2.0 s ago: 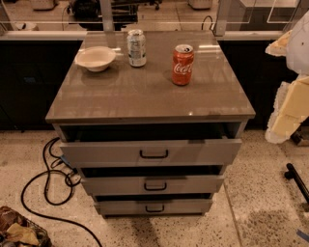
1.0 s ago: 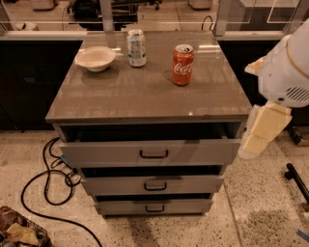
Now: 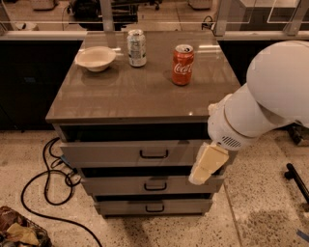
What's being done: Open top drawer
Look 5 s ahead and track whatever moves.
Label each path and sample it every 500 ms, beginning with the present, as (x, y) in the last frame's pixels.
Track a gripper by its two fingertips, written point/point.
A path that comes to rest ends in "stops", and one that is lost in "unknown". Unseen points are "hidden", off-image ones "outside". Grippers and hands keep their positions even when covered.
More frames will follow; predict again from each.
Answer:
robot gripper: (195, 181)/(210, 108) (194, 186)/(206, 112) (190, 200)/(194, 125) (186, 205)/(189, 130) (184, 205)/(187, 131) (181, 208)/(182, 137) (181, 211)/(181, 142) (182, 201)/(182, 137) (181, 197)/(183, 135) (179, 196)/(185, 136) (175, 195)/(188, 138)

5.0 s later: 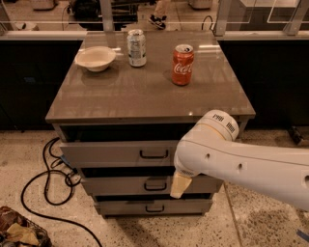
robot gripper: (175, 195)/(188, 138) (175, 192)/(188, 137) (174, 190)/(187, 135) (173, 188)/(185, 137) (176, 173)/(183, 142) (180, 159)/(182, 146) (181, 157)/(182, 147) stops

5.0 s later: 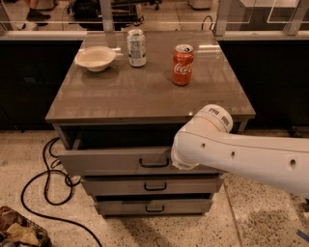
grey top drawer: (151, 152) (151, 155) (151, 157) (151, 157) (151, 157) (151, 158) stops
robot gripper: (181, 155)/(183, 148) (181, 160)/(183, 152) (181, 161)/(182, 154) (180, 161)/(182, 154) (180, 162)/(182, 155) (180, 163)/(182, 156) (179, 164)/(180, 156) (179, 164)/(180, 157) stops

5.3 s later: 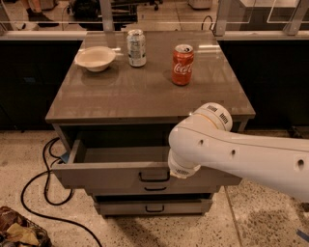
robot gripper: (178, 167)/(180, 157) (172, 193)/(181, 145) (171, 202)/(182, 141) (175, 198)/(182, 134) (177, 181)/(181, 140) (179, 162)/(180, 150) (180, 157)/(180, 153) (179, 156)/(180, 152) (179, 151)/(180, 148) (184, 150)/(185, 146) (188, 150)/(189, 146)

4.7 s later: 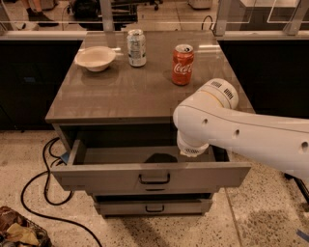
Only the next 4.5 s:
grey top drawer: (151, 162) (151, 162) (151, 162) (151, 166) (151, 169) (151, 173) (152, 178) (152, 181) stops
robot gripper: (185, 150)/(186, 146) (188, 151)/(189, 147) (189, 155)/(190, 151) (189, 164)/(190, 161) (189, 173)/(190, 170) (189, 181)/(190, 178) (188, 189)/(189, 185) stops

